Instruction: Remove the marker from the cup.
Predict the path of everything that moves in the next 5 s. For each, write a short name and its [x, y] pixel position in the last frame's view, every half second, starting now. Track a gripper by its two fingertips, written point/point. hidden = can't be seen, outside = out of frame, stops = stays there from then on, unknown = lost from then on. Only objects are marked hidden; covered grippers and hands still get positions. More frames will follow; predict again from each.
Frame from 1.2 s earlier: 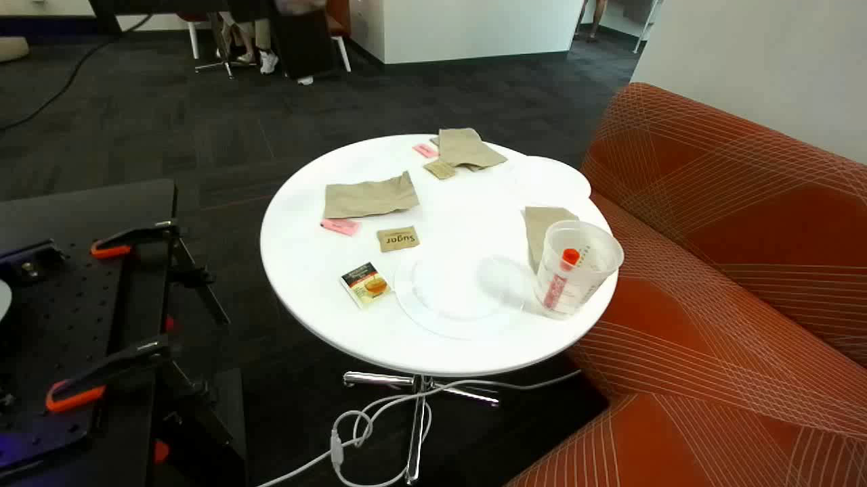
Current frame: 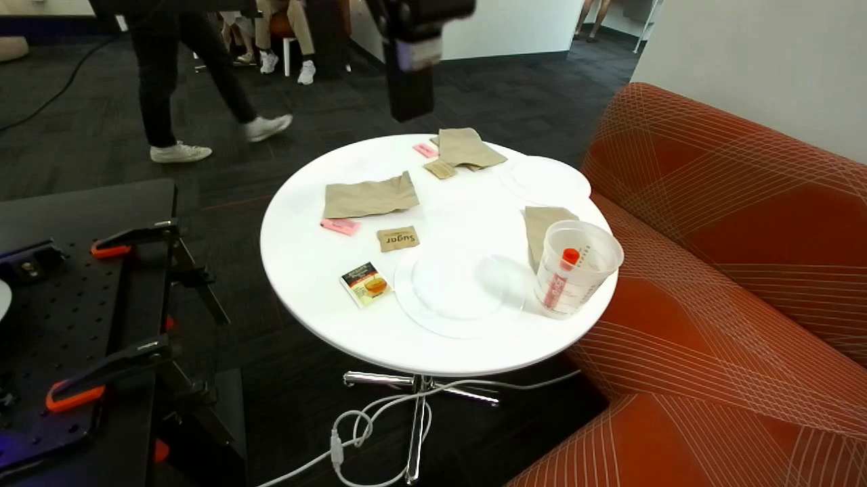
red Expo marker: [559, 281] [559, 281] [559, 281] [559, 281] [559, 281] [559, 281] [559, 281] [562, 280] [566, 277] [576, 252] [574, 189]
gripper: [415, 111]/[340, 67] [538, 199]/[452, 159] [572, 244]/[492, 205] [596, 261]/[517, 222] [605, 252]/[530, 218] [607, 258]/[540, 227] [605, 262]/[553, 236] [599, 270]/[561, 250] [594, 262]/[580, 255] [600, 235]/[586, 229] [611, 157]/[594, 153]

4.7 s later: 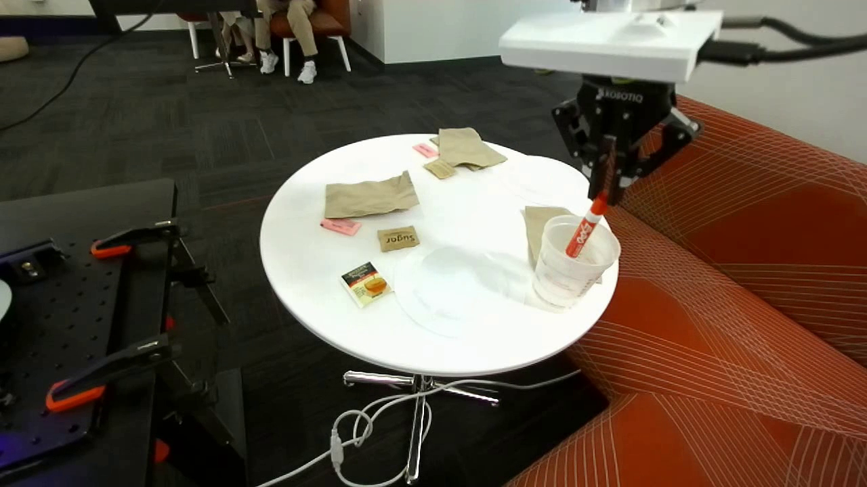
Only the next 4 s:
red Expo marker: [585, 230] [564, 154] [521, 155] [477, 162] [439, 169] [444, 180] [449, 192] [453, 211] [454, 219]
gripper: [613, 202]/[598, 197] [596, 112]/[578, 109] [524, 78]/[508, 75] [473, 122]/[460, 117] [462, 153]/[451, 147] [464, 169]/[454, 163] [474, 181]/[458, 172] [498, 175]/[453, 157] [498, 141]/[440, 128]

